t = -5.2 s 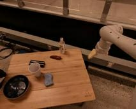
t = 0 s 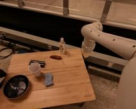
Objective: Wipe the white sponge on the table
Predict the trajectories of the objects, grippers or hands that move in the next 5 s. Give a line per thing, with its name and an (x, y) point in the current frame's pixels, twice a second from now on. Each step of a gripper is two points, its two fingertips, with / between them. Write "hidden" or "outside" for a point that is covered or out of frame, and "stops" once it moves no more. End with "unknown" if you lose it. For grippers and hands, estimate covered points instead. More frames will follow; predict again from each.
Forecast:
robot's right gripper: (85, 57)/(86, 56) (84, 58)/(86, 57) (85, 58)/(86, 57) (81, 58)/(82, 57) (81, 59)/(82, 58) (79, 60)/(81, 59) (77, 60)/(78, 59) (76, 61)/(77, 60) (76, 62)/(78, 61) (75, 63)/(76, 62) (72, 63)/(73, 62)

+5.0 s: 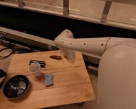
robot's right gripper: (72, 63)/(73, 62) (70, 65)/(71, 63) (68, 67)/(69, 66) (68, 69)/(69, 67) (68, 71)/(69, 69) (71, 74)/(71, 72) (70, 76)/(70, 74) (66, 78)/(69, 69) (54, 70)/(59, 56) (50, 66)/(52, 59) (54, 66)/(54, 65)

